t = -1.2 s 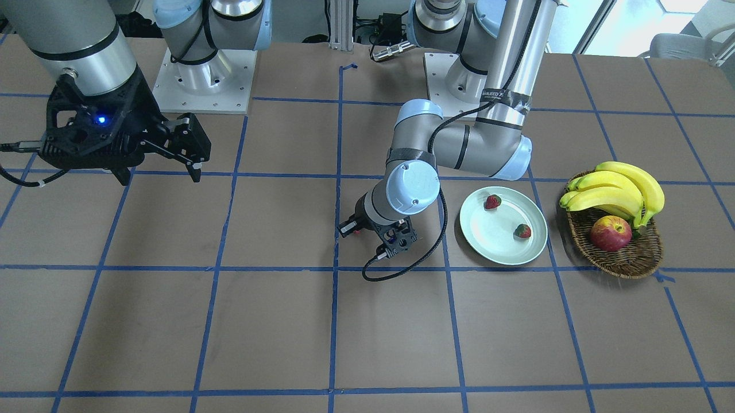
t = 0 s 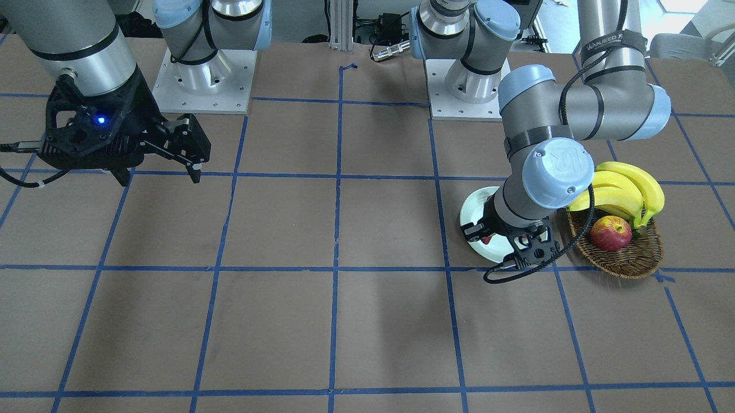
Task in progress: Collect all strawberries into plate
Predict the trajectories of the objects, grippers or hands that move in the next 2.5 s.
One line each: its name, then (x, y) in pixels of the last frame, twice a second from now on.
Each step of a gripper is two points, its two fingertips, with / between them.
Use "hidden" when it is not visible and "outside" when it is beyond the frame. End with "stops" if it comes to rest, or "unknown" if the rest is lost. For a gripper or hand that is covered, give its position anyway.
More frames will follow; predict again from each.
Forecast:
red strawberry: (487, 237) hidden hidden hidden hidden (508, 228)
robot's left gripper: (488, 231)/(475, 236) (511, 218)/(499, 223) (529, 217)/(496, 229) (528, 223)/(485, 233) (518, 190)/(467, 193) (533, 155)/(479, 153)

